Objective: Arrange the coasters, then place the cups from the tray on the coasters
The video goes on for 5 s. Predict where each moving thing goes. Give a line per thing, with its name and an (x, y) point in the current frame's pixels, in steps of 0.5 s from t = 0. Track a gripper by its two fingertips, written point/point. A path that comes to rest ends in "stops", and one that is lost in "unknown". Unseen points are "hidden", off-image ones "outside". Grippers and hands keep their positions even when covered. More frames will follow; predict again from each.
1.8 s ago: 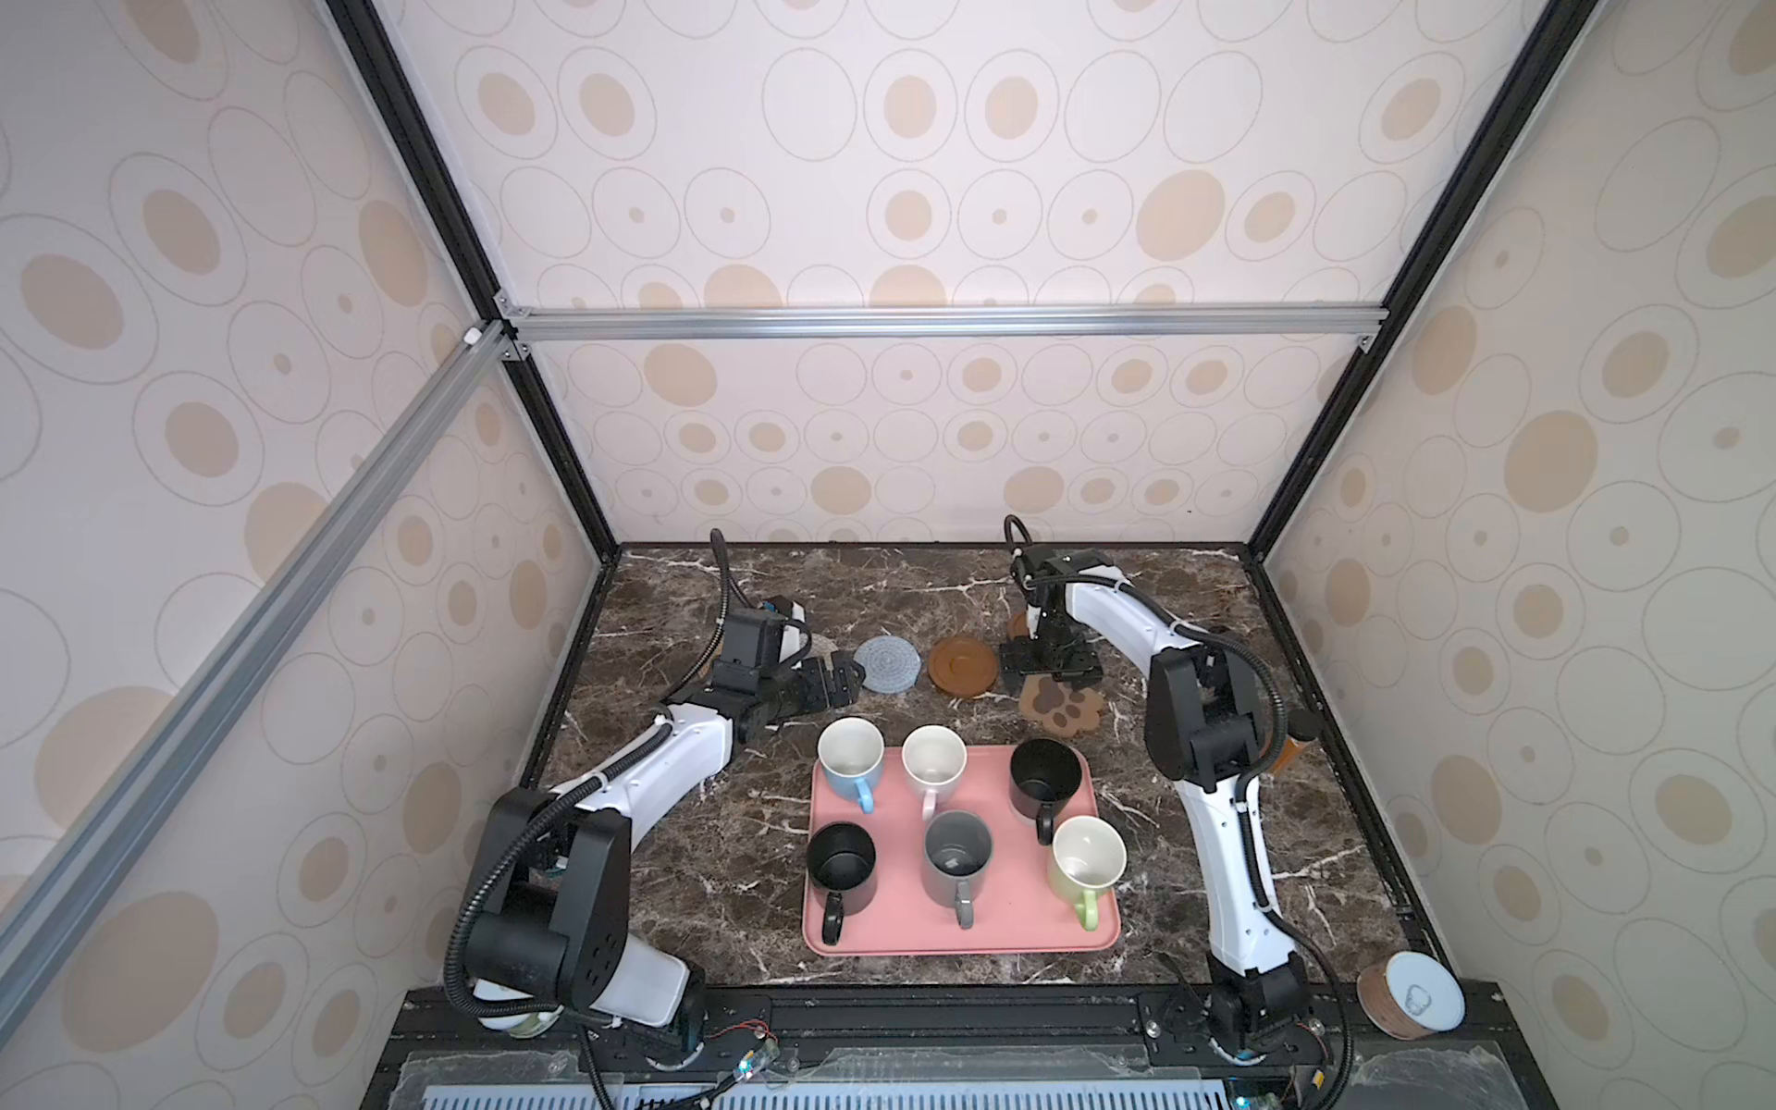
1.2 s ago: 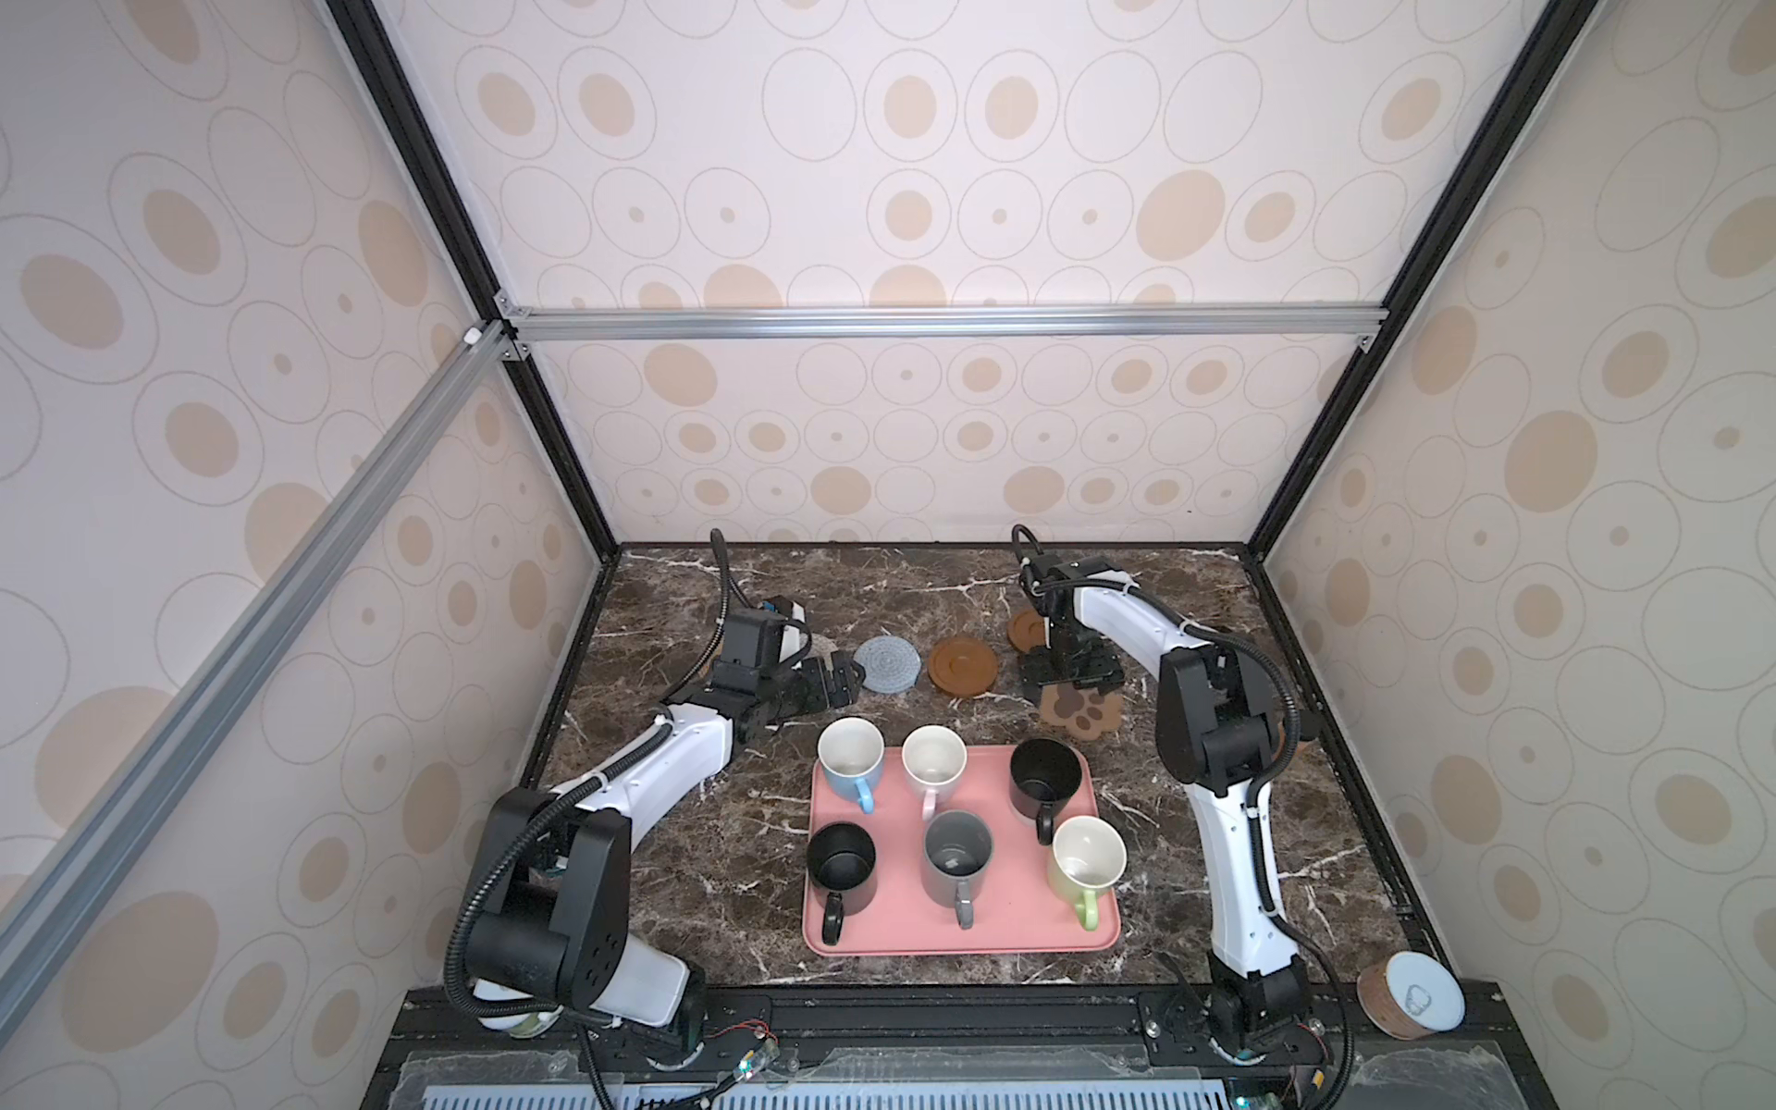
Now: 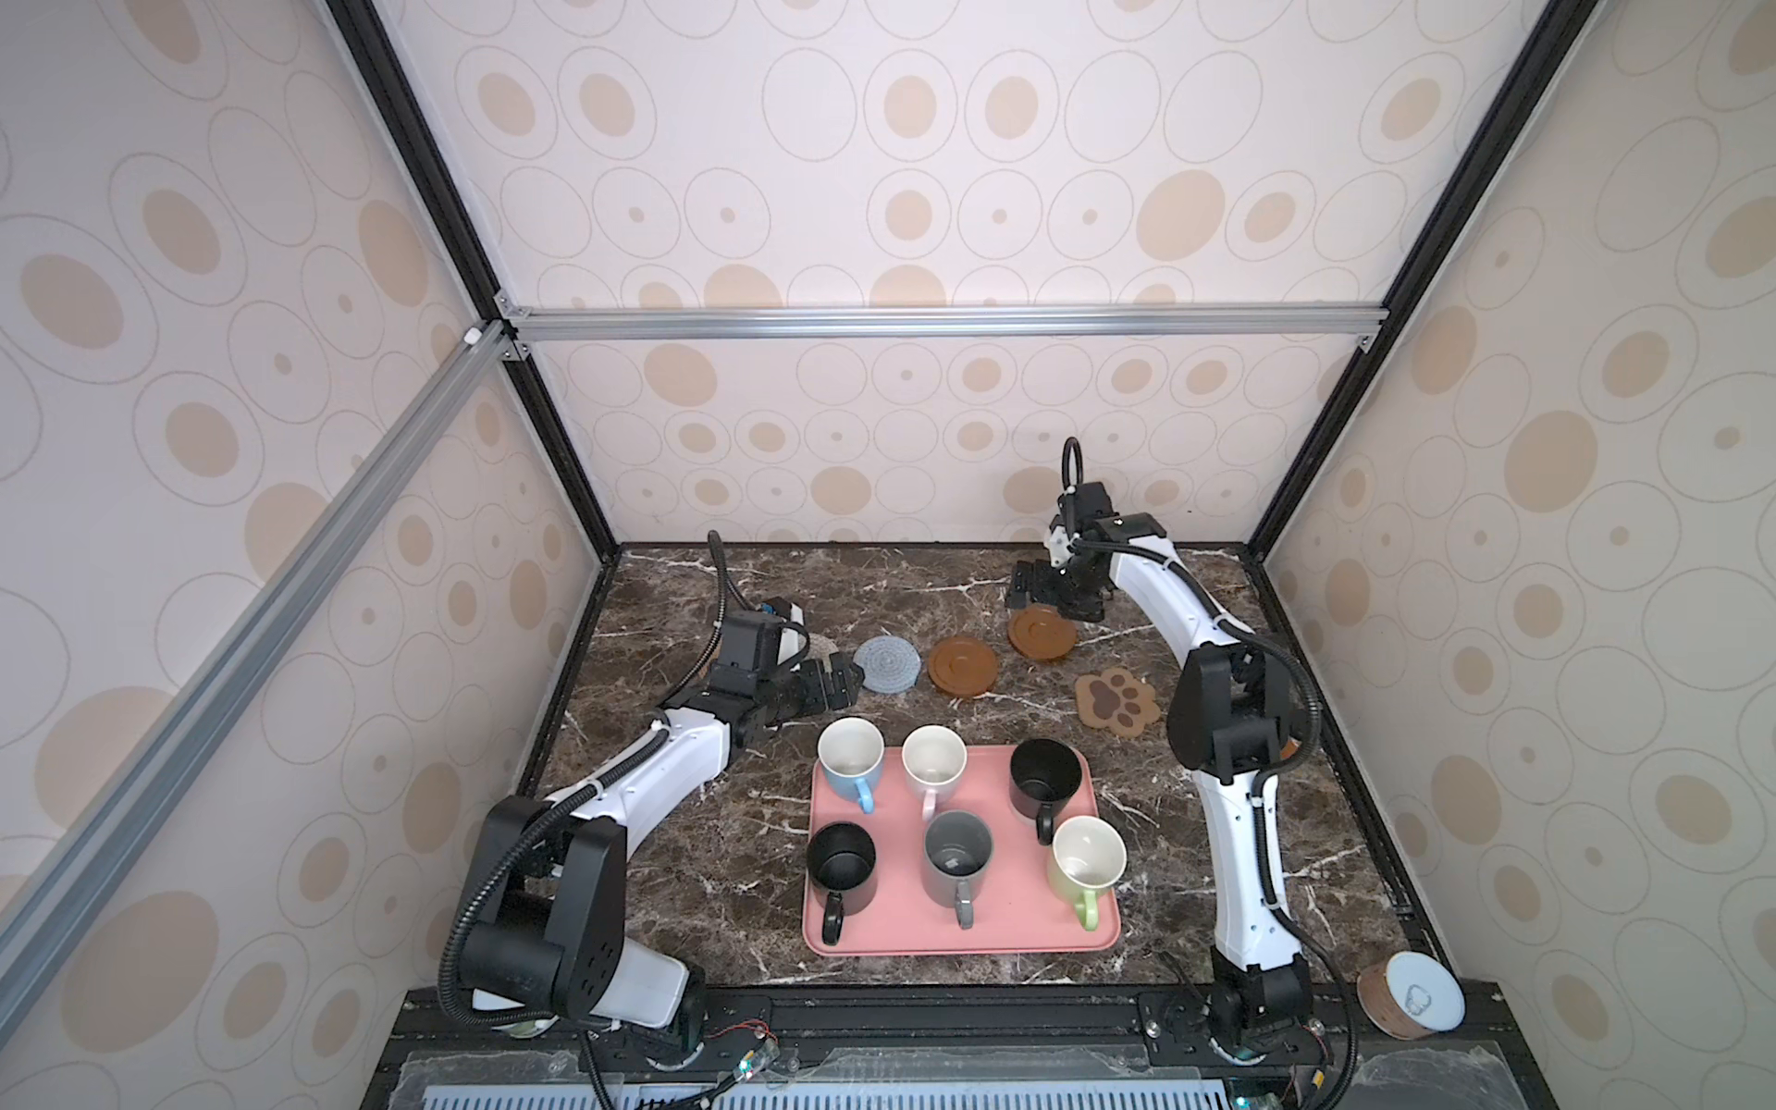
round brown wooden coaster: (1043, 633) (1043, 638) (1041, 660) stops
right gripper: (1010, 602)/(1082, 622) (993, 622)/(1063, 644) (993, 647)/(1066, 669) (993, 649)/(1066, 672) (993, 655)/(1066, 677) (999, 643)/(1071, 665) (1032, 675)/(1110, 691) (1071, 727)/(1156, 737) (1071, 723)/(1152, 737) (1072, 716)/(1150, 733) (1082, 699)/(1160, 713)

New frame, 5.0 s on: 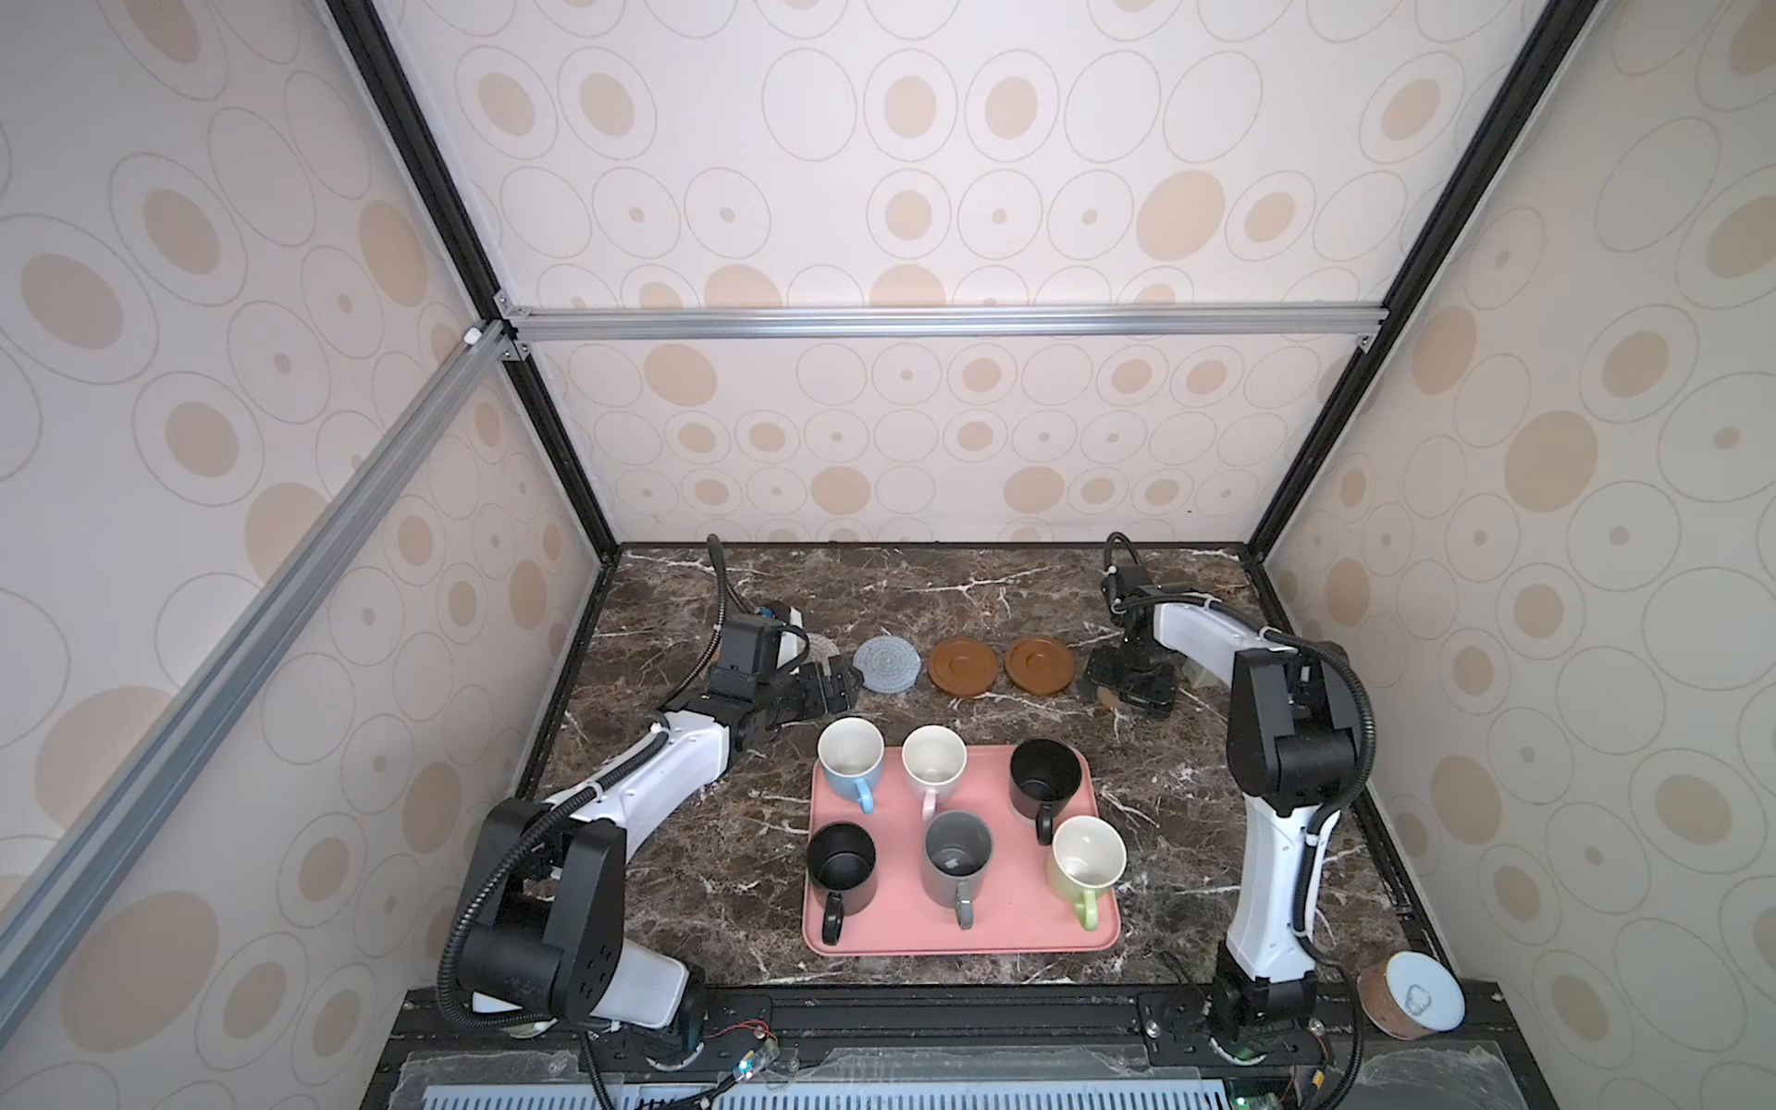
right gripper: (1082, 699)/(1160, 713) (1089, 691)/(1164, 705) (1081, 669)/(1154, 685) (1034, 618)/(1100, 645) (999, 637)/(1062, 665) (1008, 645)/(1073, 672) (1010, 647)/(1077, 674) (1011, 634)/(1078, 662) (1017, 606)/(1087, 632) (1035, 654)/(1113, 671) (1054, 701)/(1139, 709)

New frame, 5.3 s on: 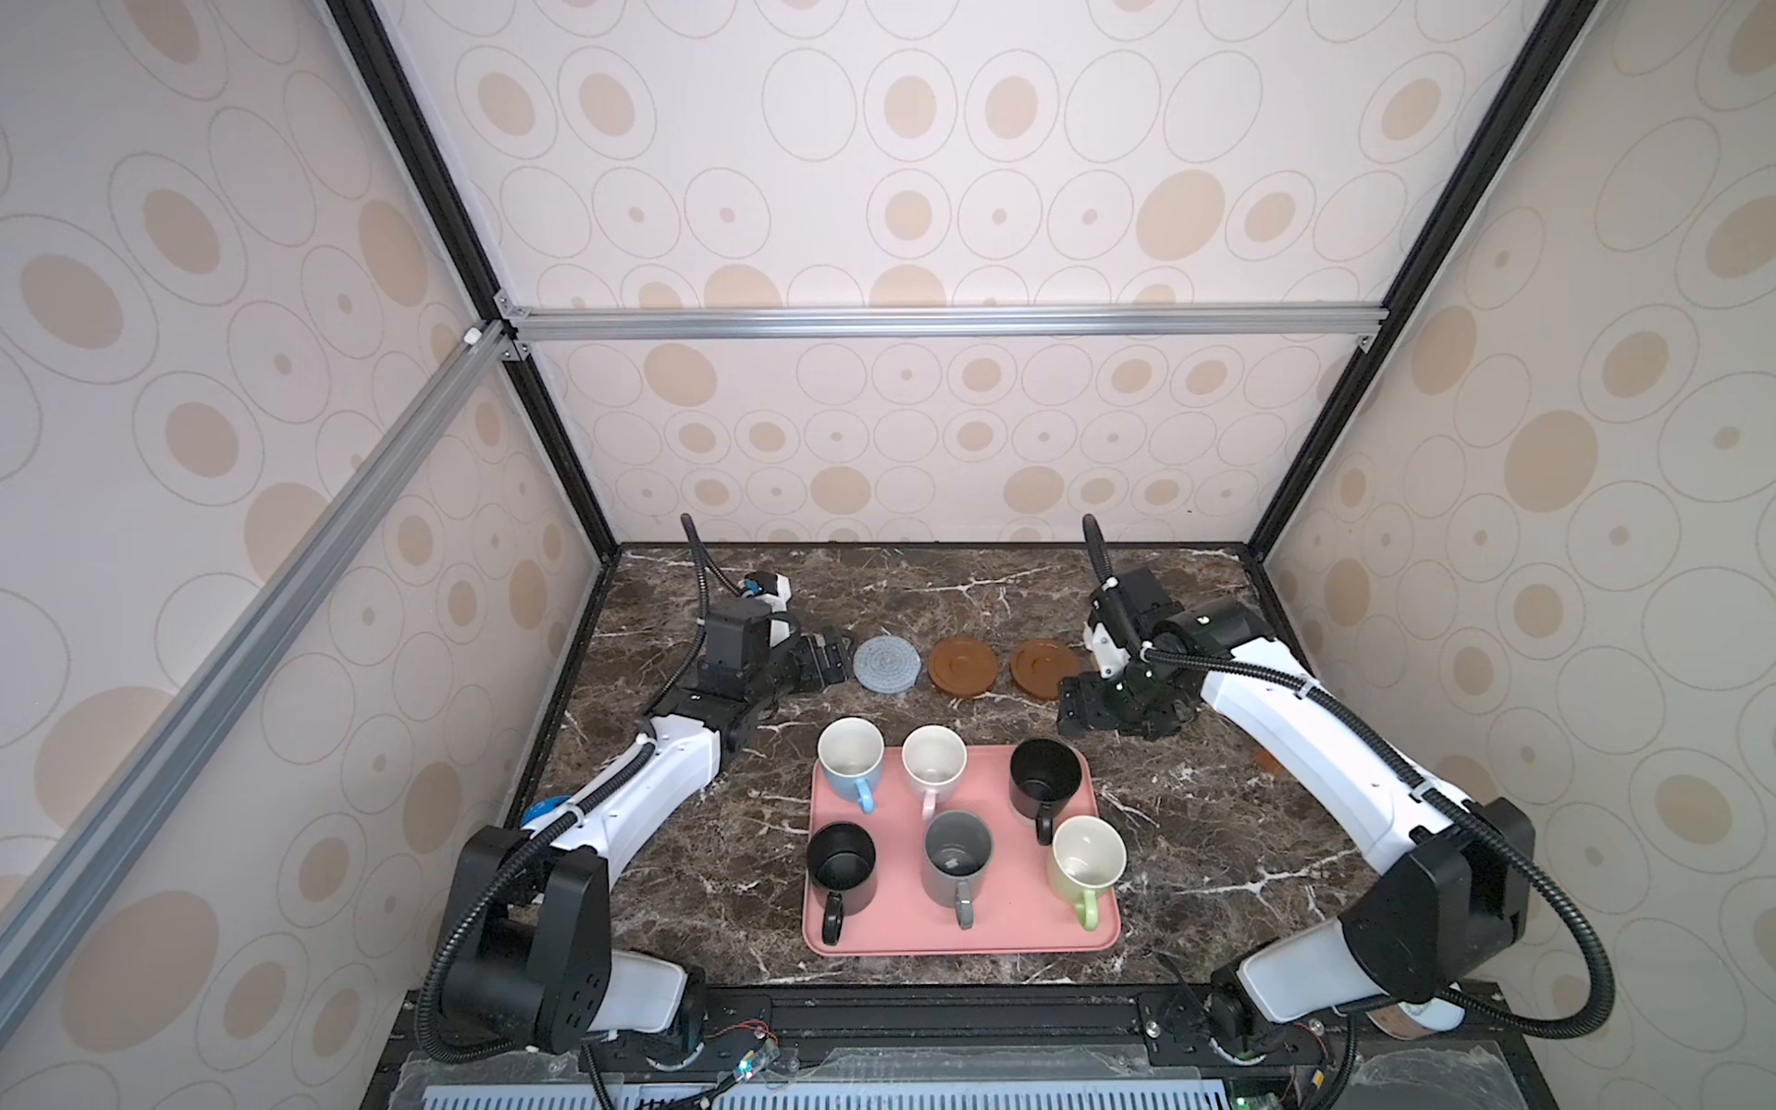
right gripper: (1066, 730)/(1154, 733) (1053, 756)/(1140, 757) (1040, 781)/(1126, 780) (1034, 794)/(1113, 788) (1032, 801)/(1101, 794) (1029, 808)/(1088, 800) (1025, 808)/(1074, 802) (1028, 808)/(1065, 803) (1033, 808)/(1058, 804) stops

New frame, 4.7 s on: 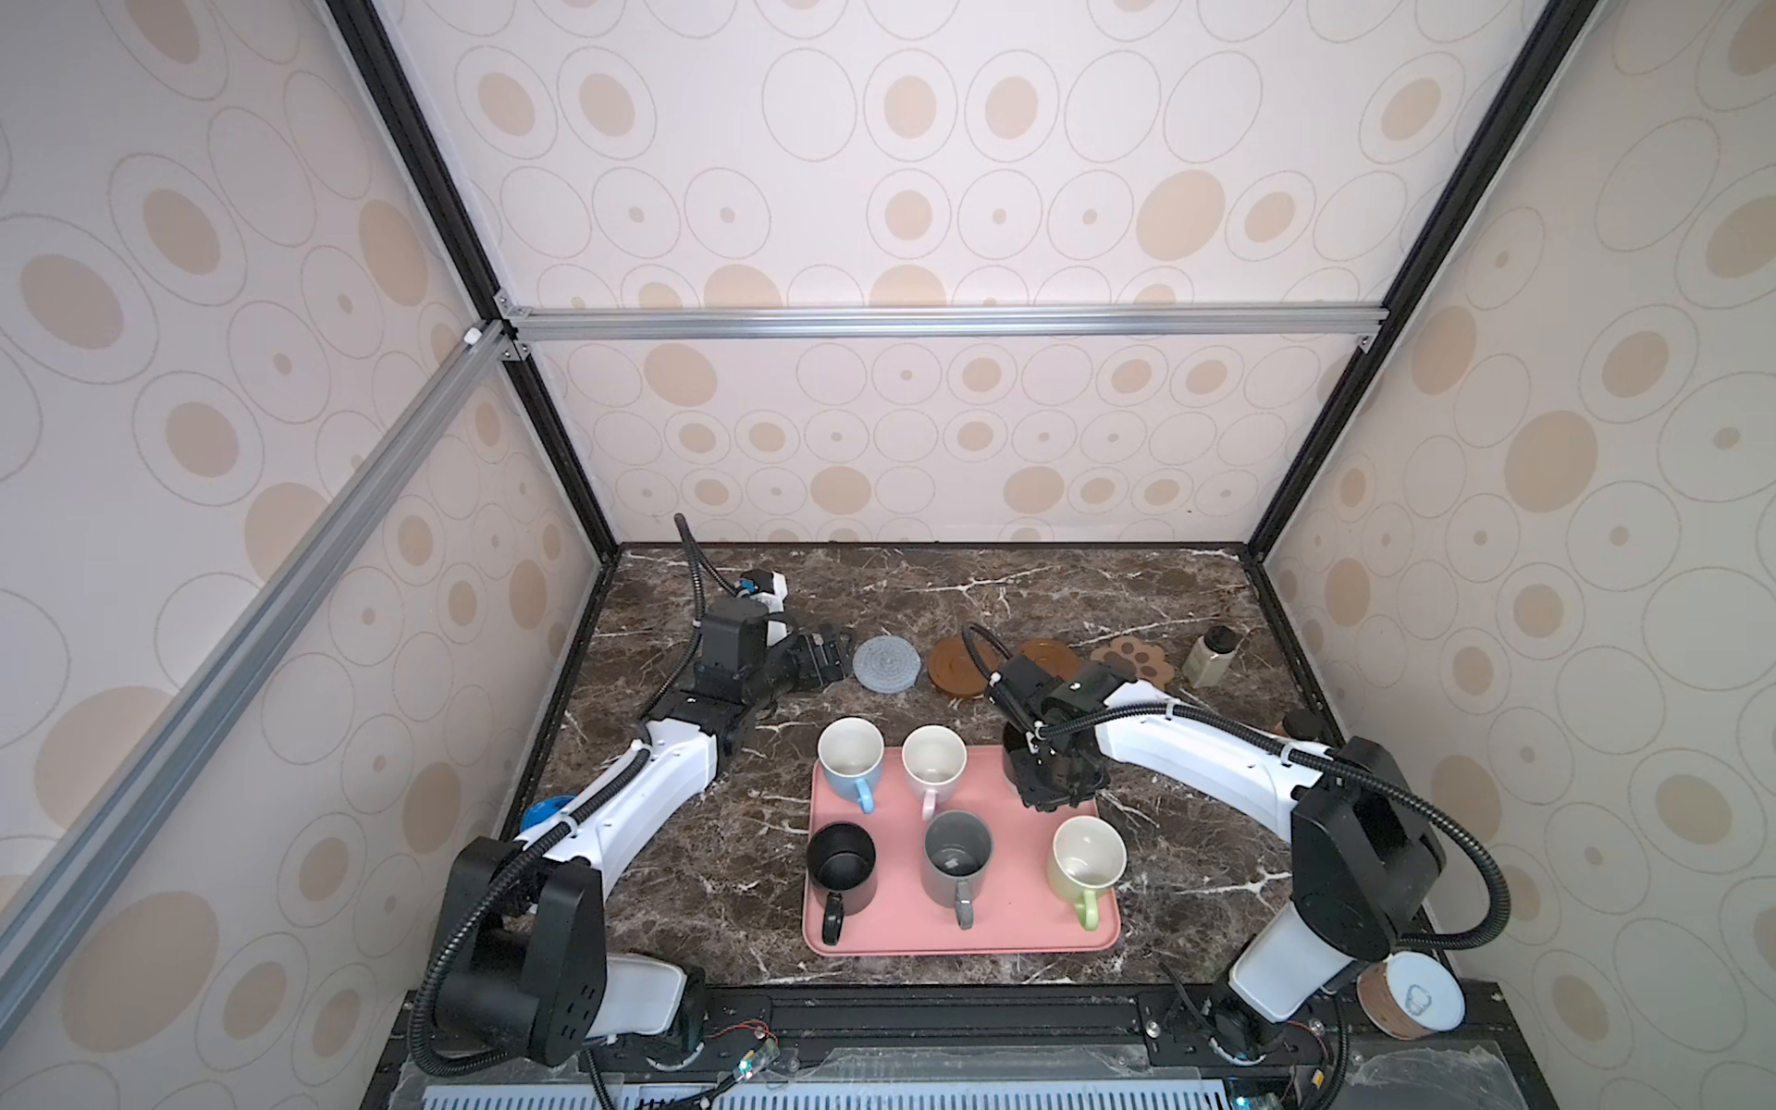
black mug: (1038, 758) (1035, 755) (1034, 752) (1032, 746) (1035, 738) (1057, 719) (1101, 682) (1130, 657) (1141, 641) stops
right gripper: (1035, 808)/(1049, 805) (1035, 808)/(1049, 805) (1034, 805)/(1048, 803) (1032, 802)/(1046, 799) (1035, 794)/(1049, 791) (1057, 771)/(1071, 769) (1104, 732)/(1117, 729) (1135, 702)/(1149, 699) (1146, 683)/(1160, 680) stops

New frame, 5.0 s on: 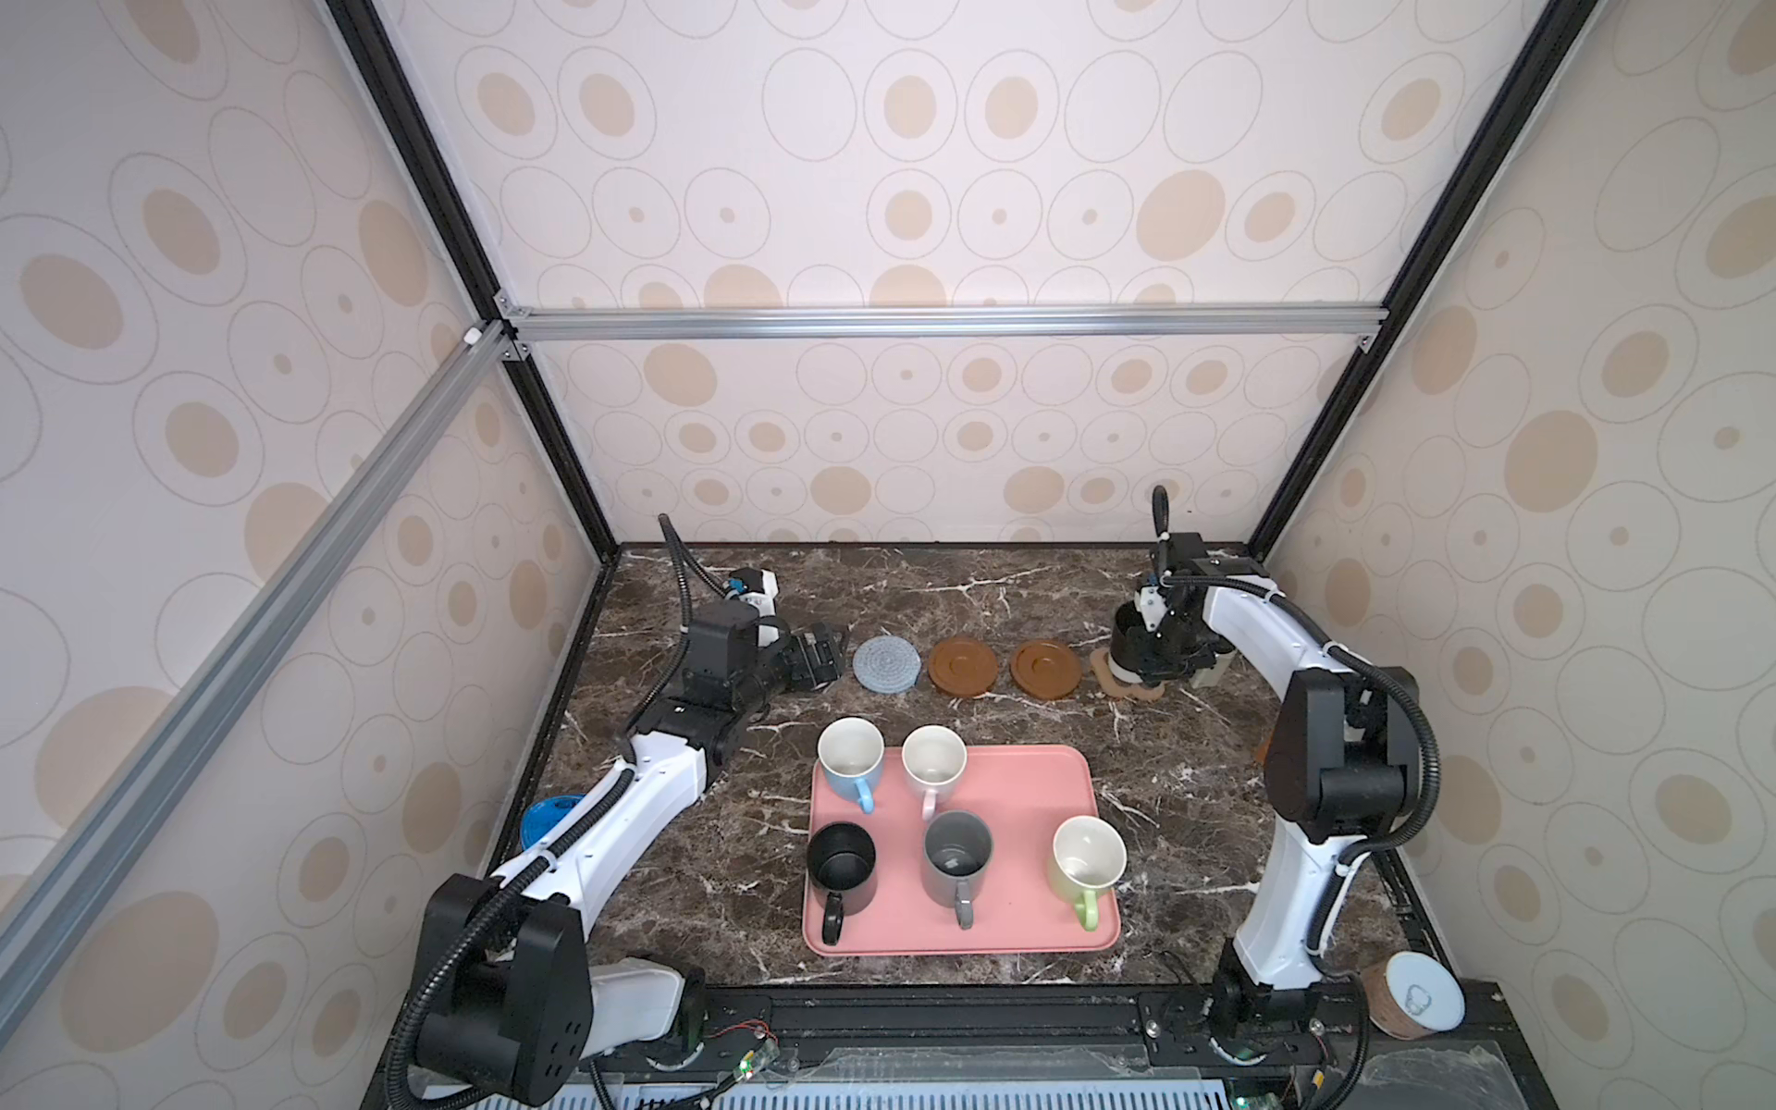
right gripper: (1149, 677)/(1163, 674) (1149, 677)/(1163, 674) (1149, 677)/(1163, 674) (1143, 680)/(1168, 677) (1141, 681)/(1172, 677) (1138, 682)/(1176, 677) (1135, 676)/(1176, 671) (1131, 667)/(1174, 663) (1077, 691)/(1123, 686) (989, 737)/(1038, 730) (953, 762)/(1003, 753)

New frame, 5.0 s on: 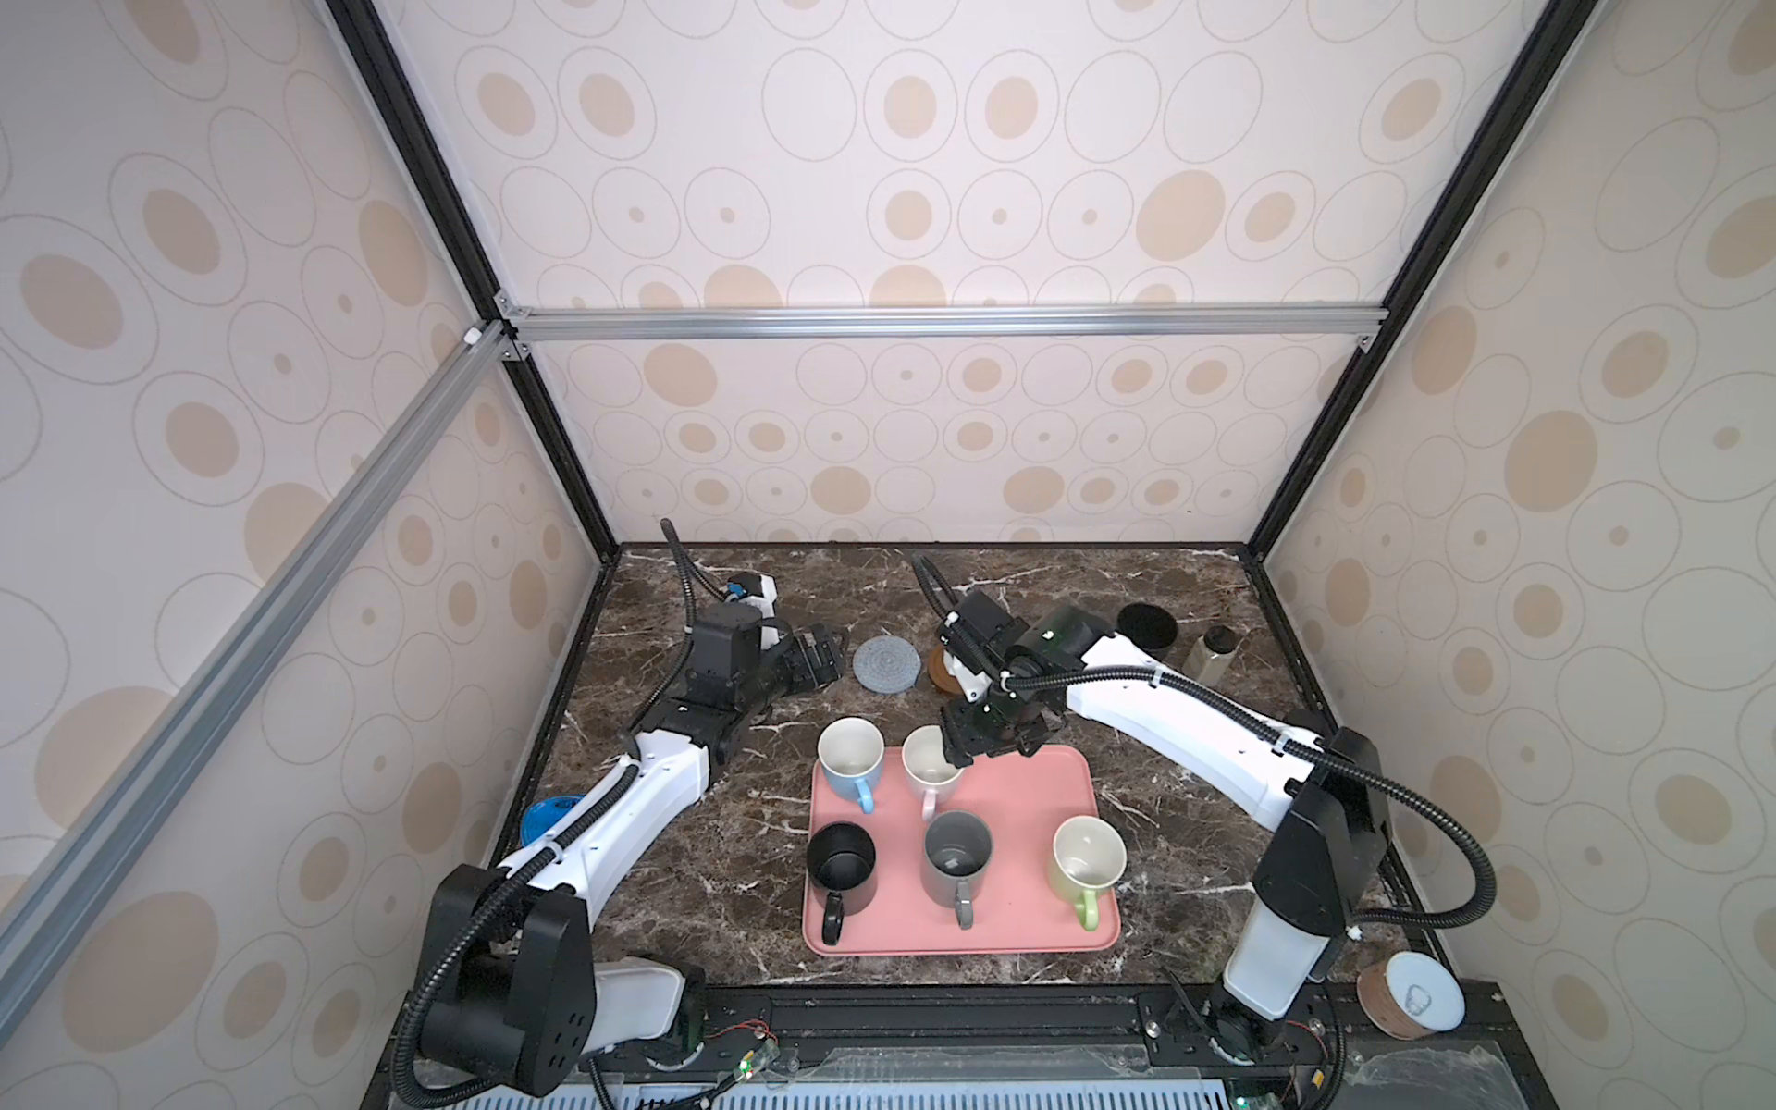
right gripper: (955, 760)/(1005, 752) (935, 783)/(982, 774) (932, 794)/(980, 785) (931, 803)/(975, 792) (934, 807)/(976, 796) (934, 803)/(977, 792) (933, 797)/(977, 786) (935, 801)/(976, 790) (938, 803)/(971, 793) (938, 799)/(963, 791) (935, 803)/(954, 795)

